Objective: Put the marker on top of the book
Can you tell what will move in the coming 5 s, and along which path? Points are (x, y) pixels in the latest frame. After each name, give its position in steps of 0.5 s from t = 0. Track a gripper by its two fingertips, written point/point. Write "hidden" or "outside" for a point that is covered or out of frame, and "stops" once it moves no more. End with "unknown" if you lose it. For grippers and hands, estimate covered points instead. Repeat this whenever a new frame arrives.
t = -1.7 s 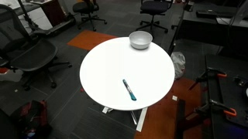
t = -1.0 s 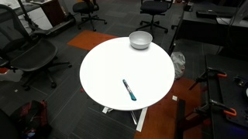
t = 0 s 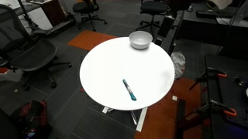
gripper: (162, 33)/(157, 44) (152, 54)/(142, 65) (148, 64)/(136, 75) (149, 65)/(136, 76) (148, 71)/(132, 80) (145, 75)/(128, 83) (145, 82)/(128, 90) (144, 83)/(128, 90) (141, 83)/(126, 91) (139, 83)/(124, 91) (137, 83)/(123, 90)

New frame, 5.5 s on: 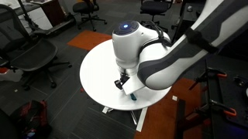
teal marker: (129, 90) (132, 85) (134, 80) (140, 70) (149, 51) (155, 37) (158, 29) (159, 26) (157, 26) (153, 25) (149, 28)
gripper: (133, 85)/(125, 89) (130, 86)/(127, 88) (129, 81)/(126, 83) (137, 67)/(134, 68) (147, 48)/(144, 50) (153, 34)/(151, 35) (158, 26)/(155, 27) (156, 24)/(154, 24) (155, 23)/(152, 24) (152, 23)/(149, 23) (148, 26)/(145, 27)

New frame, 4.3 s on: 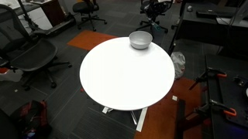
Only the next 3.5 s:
teal marker: (155, 25) (150, 27) (146, 29) (142, 33) (140, 41) stops
gripper: (153, 22)/(150, 23) (149, 25)/(147, 26) (144, 27)/(142, 28) (141, 30)/(139, 30) (142, 30)/(136, 32) (144, 27)/(134, 29) (149, 22)/(138, 26) (160, 18)/(149, 23)

